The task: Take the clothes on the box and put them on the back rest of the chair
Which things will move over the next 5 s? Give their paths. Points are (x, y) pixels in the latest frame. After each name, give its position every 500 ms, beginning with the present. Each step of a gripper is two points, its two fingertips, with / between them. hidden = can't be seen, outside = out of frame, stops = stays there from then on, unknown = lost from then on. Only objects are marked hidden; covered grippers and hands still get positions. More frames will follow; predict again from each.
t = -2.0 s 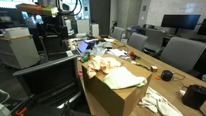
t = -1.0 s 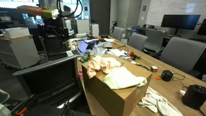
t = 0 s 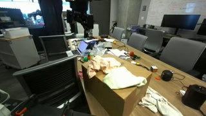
gripper: (86, 38)/(74, 34) (99, 32)/(90, 29) (106, 47)/(99, 43) (104, 58)/(99, 50) (106, 66)/(102, 57) (108, 67)/(104, 59) (107, 75)/(104, 68) (104, 85)/(103, 78) (105, 85)/(104, 77) (105, 82)/(104, 78) (104, 79)/(104, 79)

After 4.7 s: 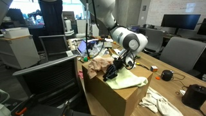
light green towel: (124, 79) (123, 75) (122, 71) (119, 67) (105, 56) (91, 46) (78, 37) (67, 35) (59, 35) stops
gripper: (104, 81)/(104, 78) (105, 78)/(105, 78) (107, 67)/(107, 67) (107, 52)/(107, 52) (97, 38)/(97, 38) (83, 23)/(83, 23) (71, 20)/(71, 20) (59, 19)/(59, 19) (53, 20)/(52, 21) stops

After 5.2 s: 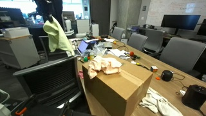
light green towel: (58, 36) (61, 45) (64, 53) (67, 59) stops
gripper: (52, 21)/(52, 21) (55, 20)/(50, 22) (61, 18)/(53, 21) (75, 26)/(67, 25) (88, 32)/(81, 30) (97, 41)/(92, 38) (99, 52)/(94, 48) (96, 59)/(93, 55) (94, 61)/(92, 56) (93, 63)/(91, 58) (93, 64)/(91, 59)

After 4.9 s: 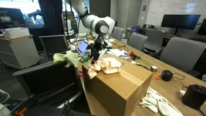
peach garment: (103, 66) (104, 66) (104, 66) (104, 65) (103, 63) (95, 54) (86, 45) (80, 37) (73, 28) (66, 29) (60, 30)
gripper: (92, 64)/(90, 59) (95, 64)/(95, 59) (95, 65)/(95, 61) (95, 63)/(95, 63) (93, 55)/(93, 54) (86, 41)/(86, 41) (79, 29)/(79, 28) (74, 18)/(74, 17) (66, 6)/(66, 6) (58, 4)/(57, 4) (51, 6)/(50, 6)

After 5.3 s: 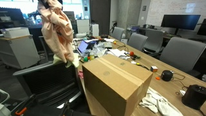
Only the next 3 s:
peach garment: (57, 31) (53, 30) (48, 29) (50, 40) (54, 59) (54, 63) (54, 63)
gripper: (48, 8)/(47, 8) (43, 7)/(42, 7) (39, 6)/(38, 6) (39, 7)/(37, 7) (41, 6)/(35, 9) (44, 3)/(32, 10) (52, 10)/(39, 17)

